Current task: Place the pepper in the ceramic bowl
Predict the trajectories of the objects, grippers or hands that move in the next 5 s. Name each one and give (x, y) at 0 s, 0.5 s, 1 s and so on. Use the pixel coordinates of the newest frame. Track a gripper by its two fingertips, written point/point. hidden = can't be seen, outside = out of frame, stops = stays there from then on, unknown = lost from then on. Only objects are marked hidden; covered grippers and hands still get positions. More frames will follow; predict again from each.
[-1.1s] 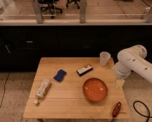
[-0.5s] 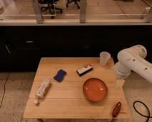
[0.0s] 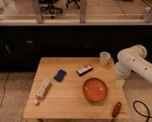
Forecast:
robot's right gripper: (117, 88)/(113, 71) (117, 88)/(113, 71) (117, 88)/(113, 71) (117, 88)/(113, 71) (117, 88)/(113, 71) (117, 88)/(113, 71) (119, 93)/(114, 76) (121, 96)/(115, 79) (122, 99)/(115, 82) (122, 102)/(115, 85) (123, 103)/(115, 87)

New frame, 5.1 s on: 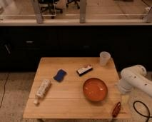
robot's right gripper: (123, 104)/(115, 87) (123, 106)/(114, 90) (123, 108)/(114, 92) (124, 110)/(114, 94) (124, 111)/(114, 95) stops

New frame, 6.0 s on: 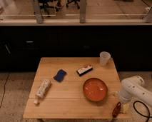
dark red pepper: (117, 110) (117, 110) (117, 110) (117, 110) (117, 110) (116, 109) (115, 109) (113, 108) stops
robot's right gripper: (124, 112)/(115, 96) (124, 112)/(115, 96) (124, 112)/(115, 96) (124, 112)/(115, 96) (124, 112)/(115, 96) (121, 108)/(116, 99) (120, 104)/(119, 103) (121, 102)/(120, 101) (123, 100)/(122, 99) (123, 104)/(120, 98) (127, 111)/(116, 94)

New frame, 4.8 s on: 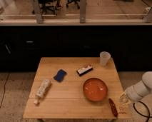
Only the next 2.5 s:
robot's right gripper: (125, 108)/(117, 96) (127, 112)/(115, 94) (128, 113)/(114, 96) (127, 115)/(112, 99) (126, 117)/(110, 103) (125, 117)/(108, 104)

